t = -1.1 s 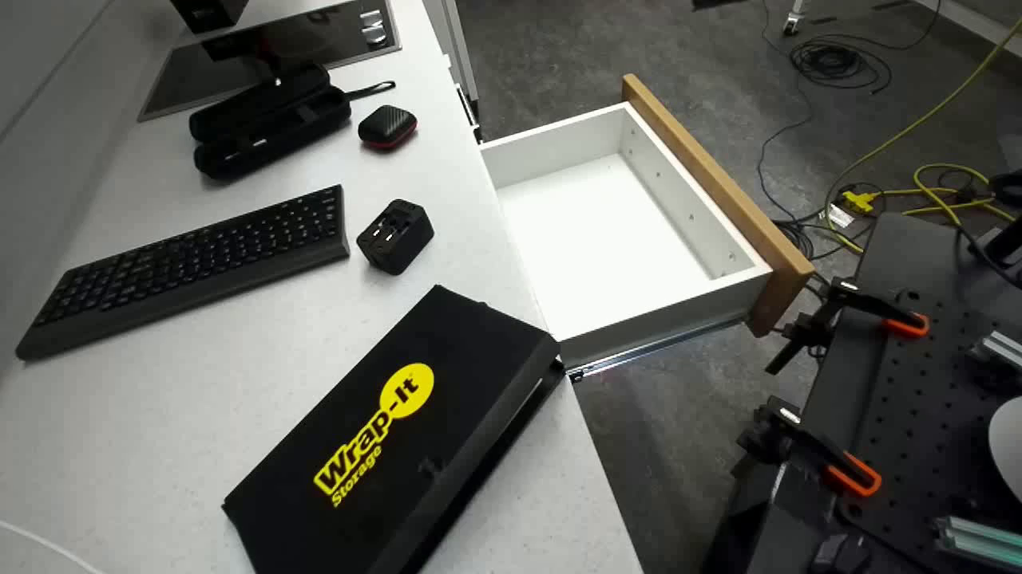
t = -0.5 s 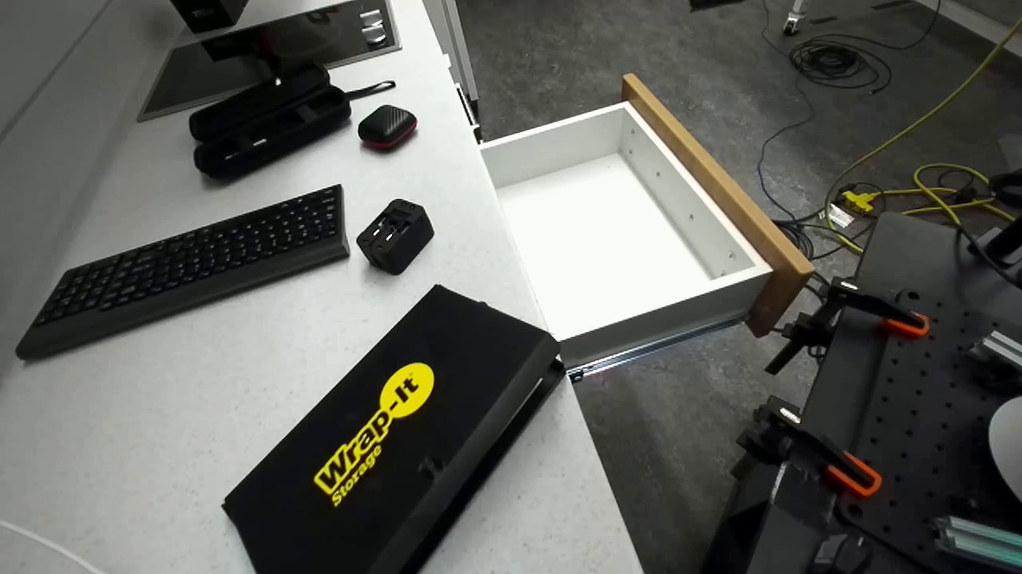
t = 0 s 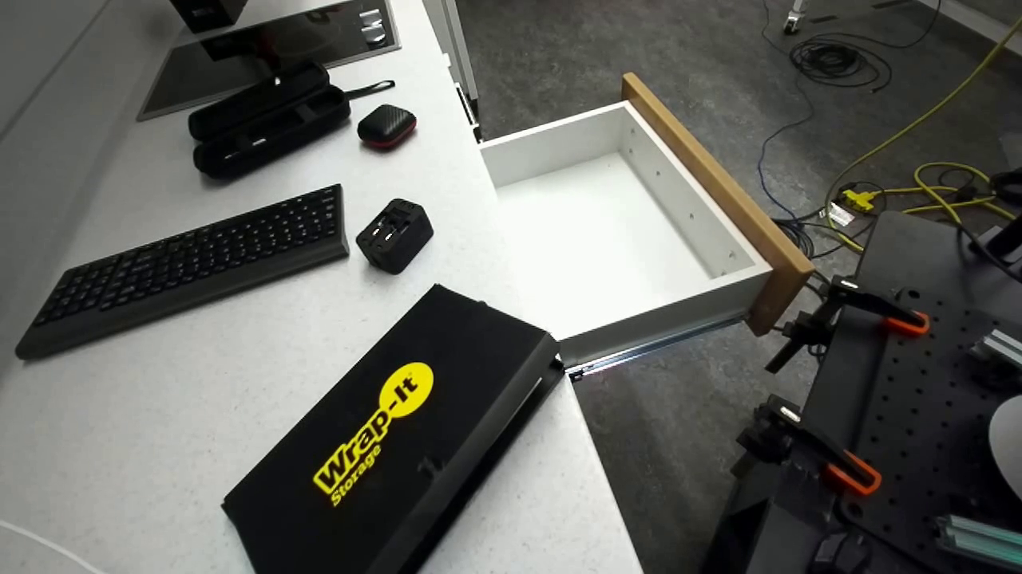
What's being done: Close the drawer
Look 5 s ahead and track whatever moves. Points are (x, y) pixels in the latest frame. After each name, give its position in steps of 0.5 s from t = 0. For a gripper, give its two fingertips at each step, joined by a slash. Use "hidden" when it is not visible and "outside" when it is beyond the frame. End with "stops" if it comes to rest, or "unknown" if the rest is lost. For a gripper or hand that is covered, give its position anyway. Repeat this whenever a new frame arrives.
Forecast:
white drawer with wooden front: (631, 226) (631, 226) (631, 226) (631, 226) (631, 226) (630, 226) (615, 231) (566, 246) (539, 254) (511, 261) (491, 268)
robot gripper: outside outside (714, 37)/(779, 14) (722, 74)/(787, 49) (732, 117)/(796, 89) (705, 142)/(769, 120) (667, 161)/(730, 146) (632, 164)/(692, 149) (613, 180)/(671, 163) (594, 196)/(650, 177) (576, 207)/(631, 191)

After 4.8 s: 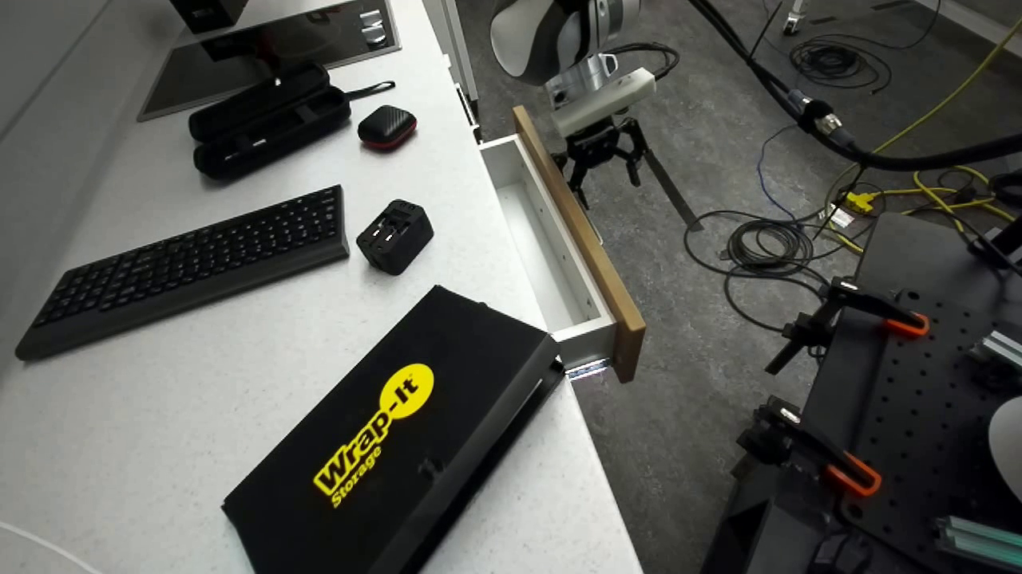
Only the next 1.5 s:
white drawer with wooden front: (495, 266) (477, 272) (437, 284) (420, 289)
robot gripper: (583, 206)/(637, 185) (560, 211)/(616, 198) (525, 221)/(582, 206) (516, 233)/(565, 212)

